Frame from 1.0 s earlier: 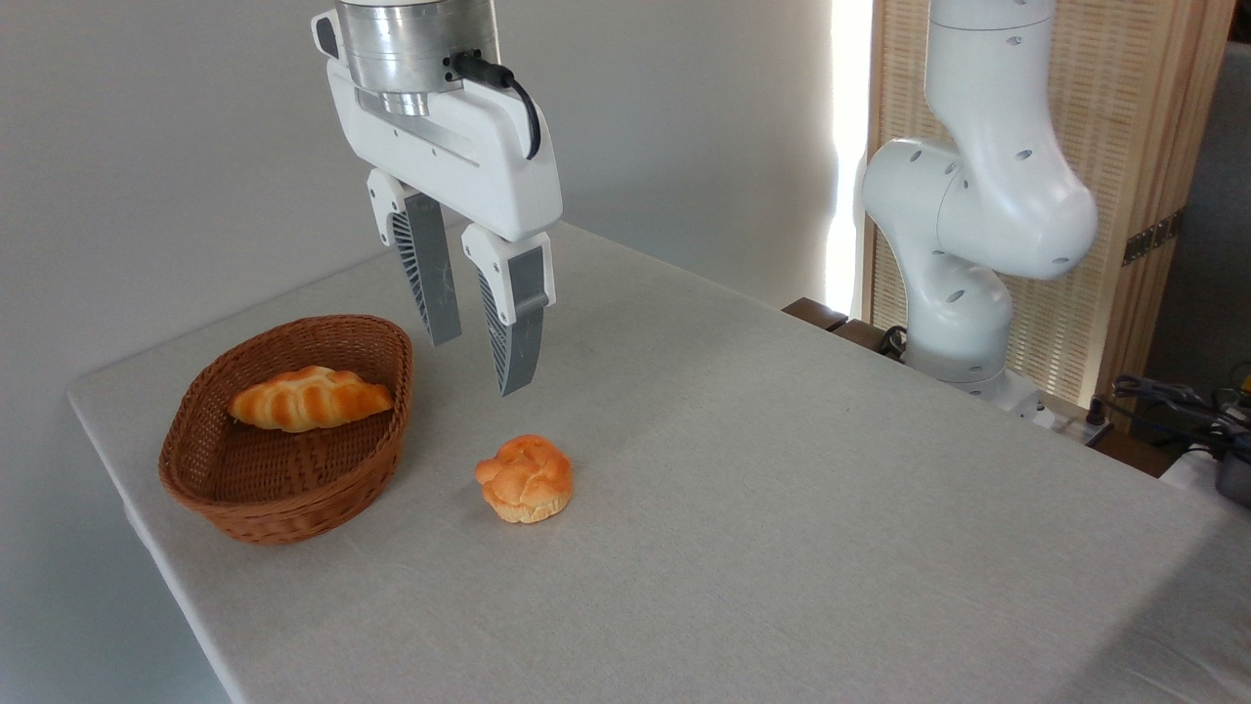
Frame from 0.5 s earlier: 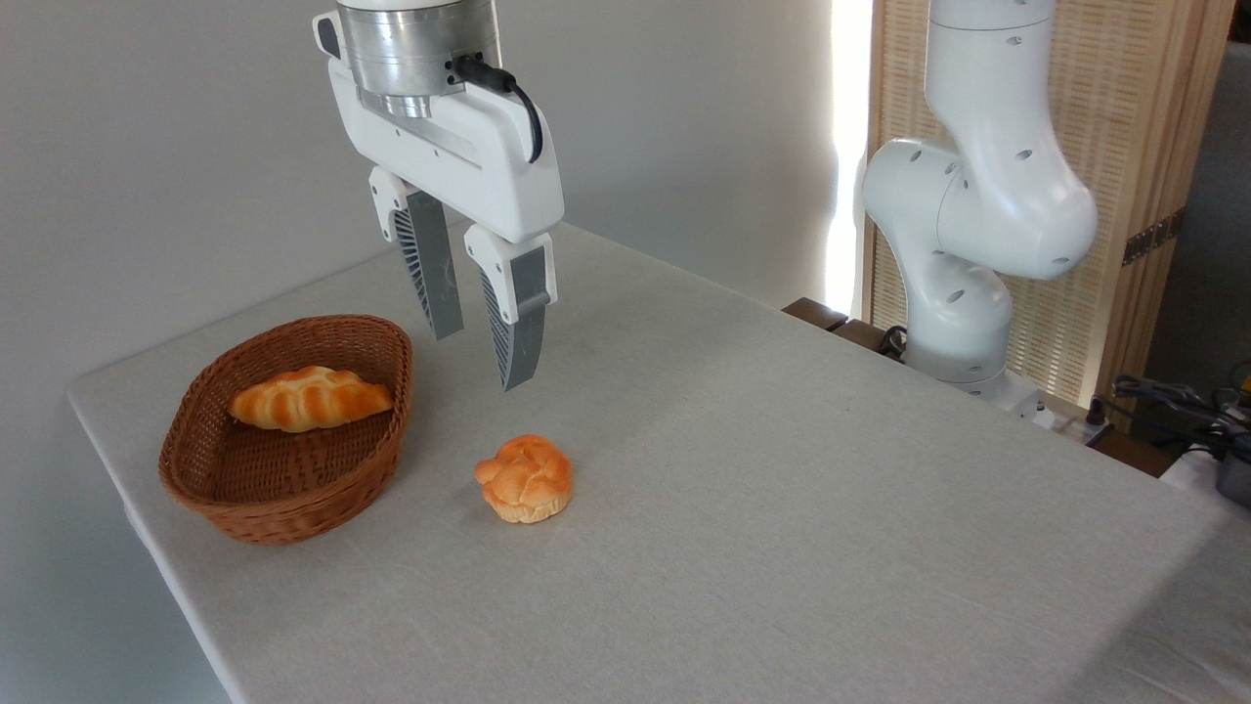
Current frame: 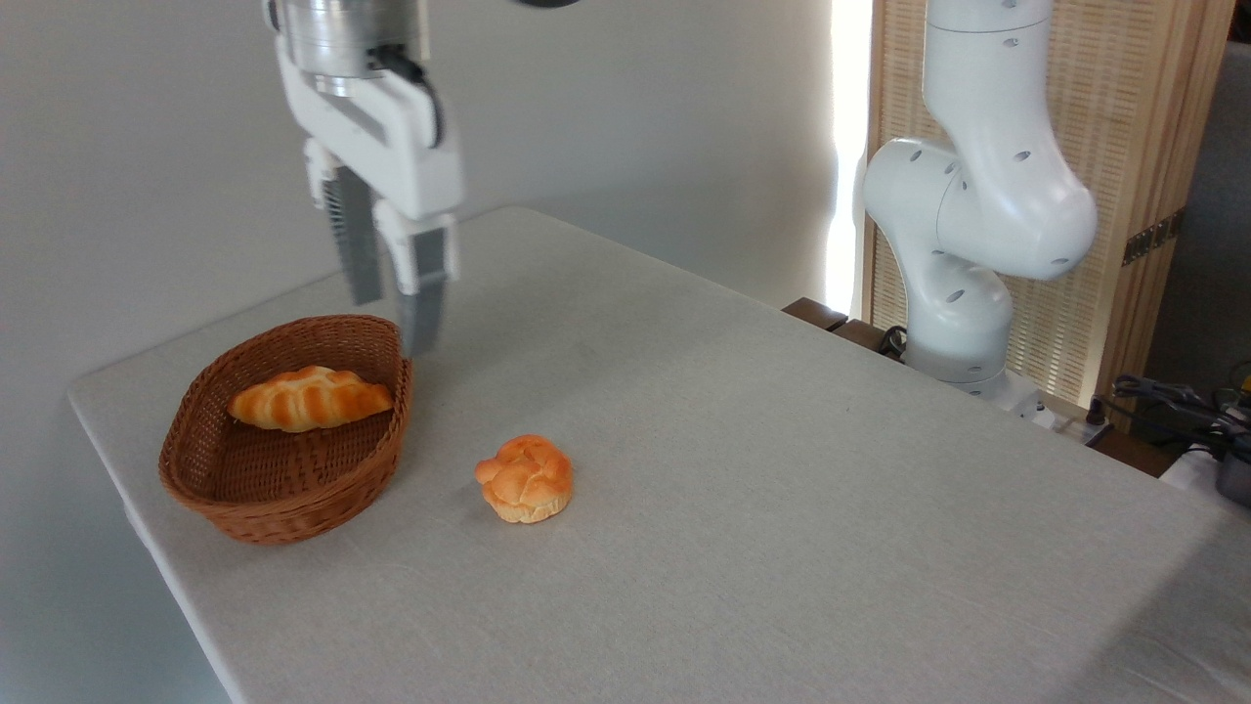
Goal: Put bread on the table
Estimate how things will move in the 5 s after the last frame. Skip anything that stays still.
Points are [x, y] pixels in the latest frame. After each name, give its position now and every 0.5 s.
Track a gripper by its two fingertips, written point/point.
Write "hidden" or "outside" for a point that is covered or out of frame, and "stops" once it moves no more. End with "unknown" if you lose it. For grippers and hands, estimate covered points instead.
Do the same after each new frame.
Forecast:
long striped croissant bread: [311, 399] [311, 399] [311, 399] [311, 401] [309, 399] [307, 401] [293, 389] [313, 362] [442, 325] [494, 349] [528, 365]
white two-finger gripper: [416, 356]/[366, 303] [305, 358]/[278, 301] [319, 393]/[309, 360] [325, 420]/[315, 389] [321, 430]/[313, 395] [319, 420]/[315, 401] [305, 405]/[303, 387] [325, 372]/[323, 354] [448, 334]/[444, 319] [499, 359]/[497, 341] [530, 376]/[530, 349]

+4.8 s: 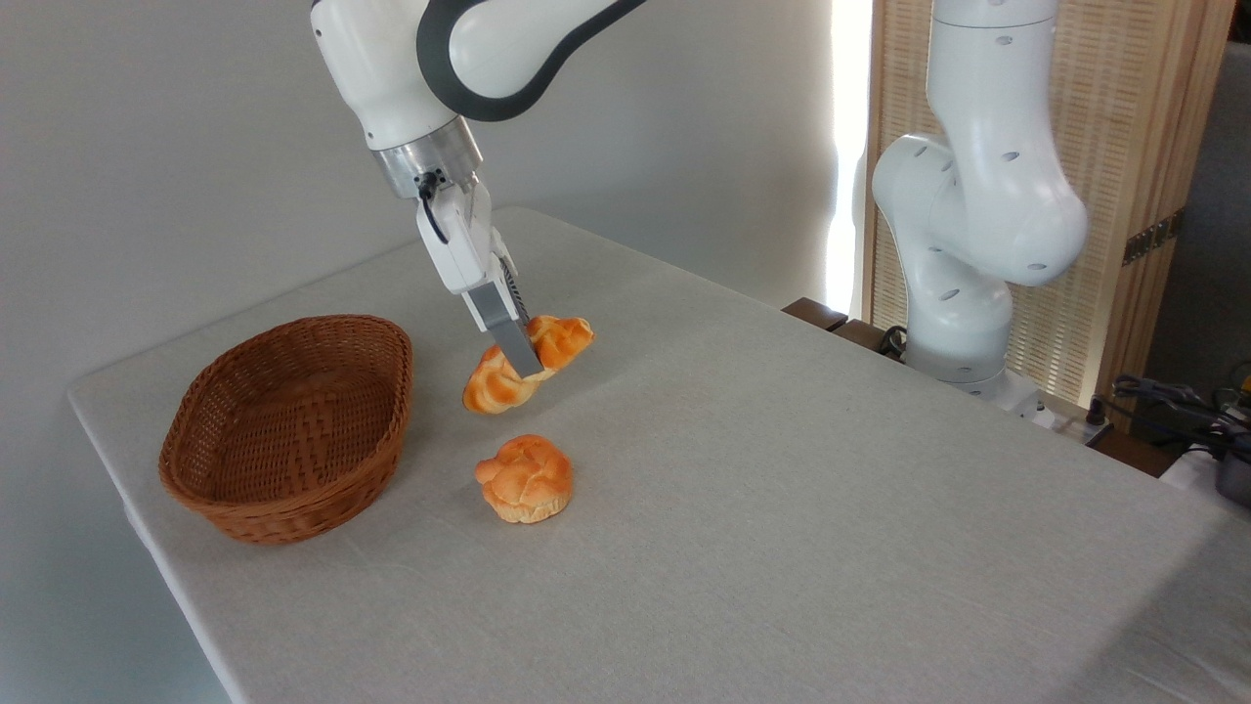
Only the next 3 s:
long striped croissant bread: [526, 364] [531, 367] [543, 375] [571, 399] stops
white two-finger gripper: [530, 374]/[530, 354] [530, 380]/[530, 342] [523, 382]/[521, 331] [496, 368]/[484, 325] [506, 371]/[472, 327] [516, 374]/[459, 329] [522, 375]/[451, 330]

